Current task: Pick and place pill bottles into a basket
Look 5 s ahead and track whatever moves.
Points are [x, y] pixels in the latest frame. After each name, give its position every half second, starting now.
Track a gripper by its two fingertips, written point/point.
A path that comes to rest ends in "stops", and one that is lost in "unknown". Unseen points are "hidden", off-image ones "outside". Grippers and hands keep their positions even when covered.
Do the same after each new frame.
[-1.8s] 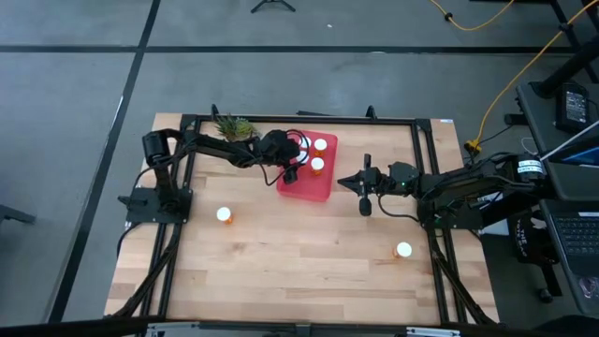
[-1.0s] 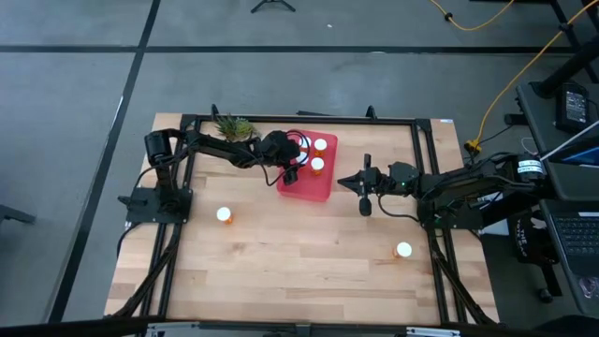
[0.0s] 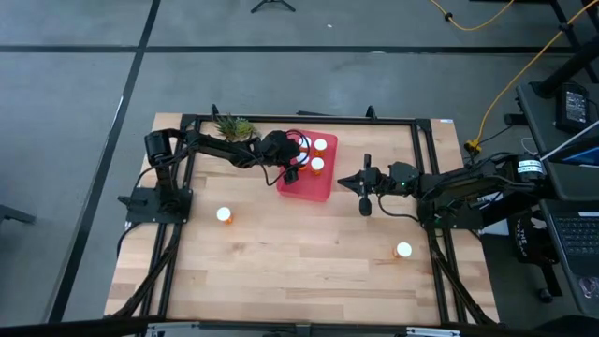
robot's left gripper: [301, 153]/[305, 165] [301, 151]/[305, 165] [302, 152]/[305, 166] [303, 149]/[307, 163] [293, 158]/[294, 172] [268, 181]/[268, 183] [245, 198]/[245, 198] [230, 221]/[230, 221] [228, 249]/[228, 249] [230, 267]/[230, 267] [224, 265]/[224, 265]
robot's right gripper: [338, 182]/[338, 181] [338, 182]/[338, 181] [338, 182]/[338, 181] [338, 182]/[338, 181] [338, 184]/[338, 183] [338, 188]/[338, 188] [338, 188]/[338, 187] [338, 186]/[338, 185] [338, 186]/[338, 185] [338, 186]/[338, 185] [338, 194]/[338, 194]

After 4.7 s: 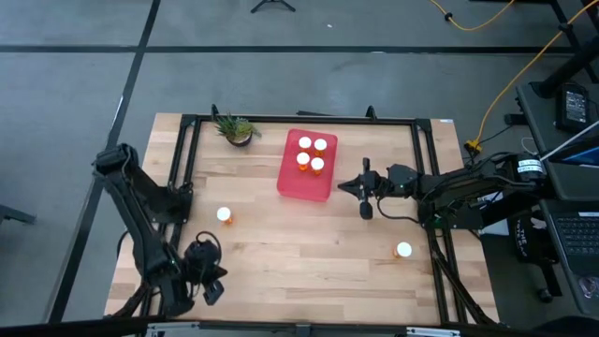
robot's left gripper: [227, 271]/[227, 271] [223, 264]/[223, 264] [226, 255]/[232, 261] [224, 250]/[235, 261] [217, 237]/[230, 246] [217, 230]/[230, 238] [218, 225]/[231, 232] [217, 213]/[231, 218] [220, 207]/[234, 213] stops
robot's right gripper: [338, 188]/[338, 187] [338, 200]/[338, 199] [338, 203]/[338, 202] stops

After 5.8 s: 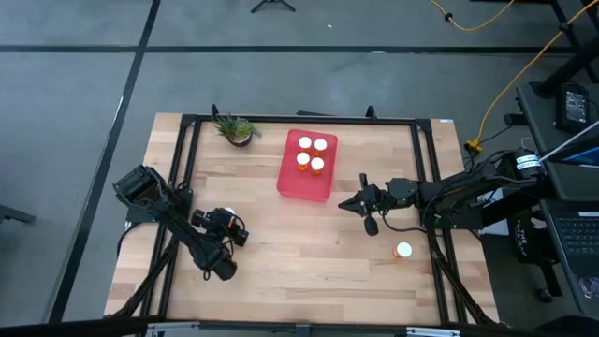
orange pill bottle with white cap: [229, 216] [236, 219] [246, 212] [264, 208] [282, 205] [294, 191] [293, 178] [294, 174] stops
robot's left gripper: [223, 210]/[235, 215] [229, 213]/[240, 220] [240, 202]/[249, 212] [262, 197]/[268, 210] [282, 196]/[284, 210] [294, 183]/[295, 196] [296, 167]/[297, 179] [299, 167]/[300, 179] stops

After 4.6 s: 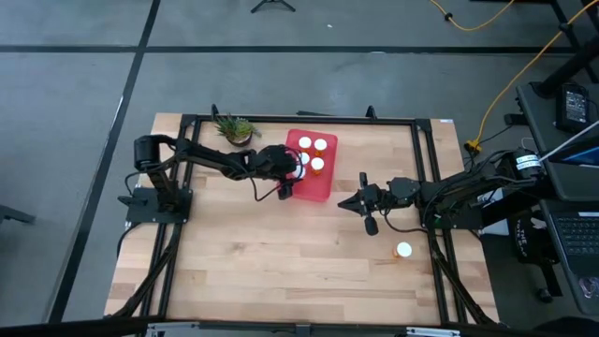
robot's left gripper: [300, 168]/[302, 179] [300, 168]/[302, 180] [300, 168]/[302, 179] [299, 166]/[302, 179] [301, 166]/[303, 179] [305, 162]/[306, 176] [287, 174]/[287, 180] [266, 185]/[266, 185] [260, 187]/[260, 187] stops
robot's right gripper: [338, 206]/[338, 205] [338, 206]/[338, 205] [338, 206]/[338, 205] [338, 206]/[338, 205] [338, 206]/[338, 205] [338, 206]/[338, 205] [338, 206]/[338, 205] [336, 206]/[336, 205] [343, 212]/[343, 212] [361, 235]/[360, 235] [383, 249]/[383, 249]

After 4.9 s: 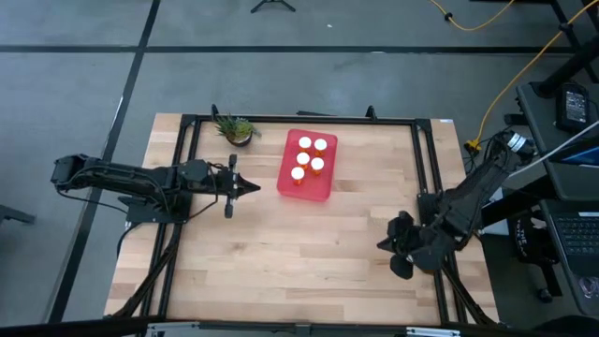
robot's right gripper: [378, 247]/[378, 247] [400, 263]/[400, 263] [407, 272]/[409, 271] [400, 273]/[408, 266] [398, 280]/[411, 270] [401, 277]/[413, 268] [401, 271]/[413, 262] [402, 273]/[415, 265] stops

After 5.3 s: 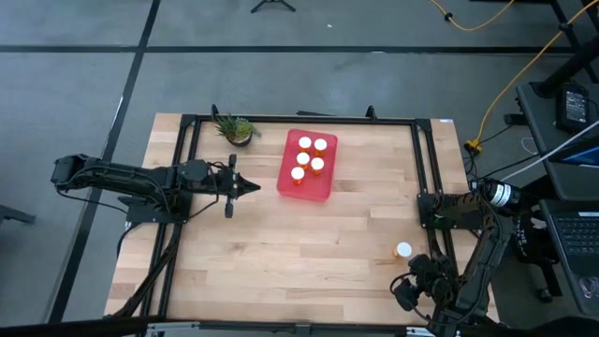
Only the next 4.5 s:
robot's right gripper: [402, 277]/[416, 267] [402, 277]/[416, 267] [403, 275]/[415, 267] [405, 276]/[420, 266] [403, 271]/[418, 261] [398, 262]/[412, 253] [393, 254]/[407, 245] [395, 252]/[409, 243] stops

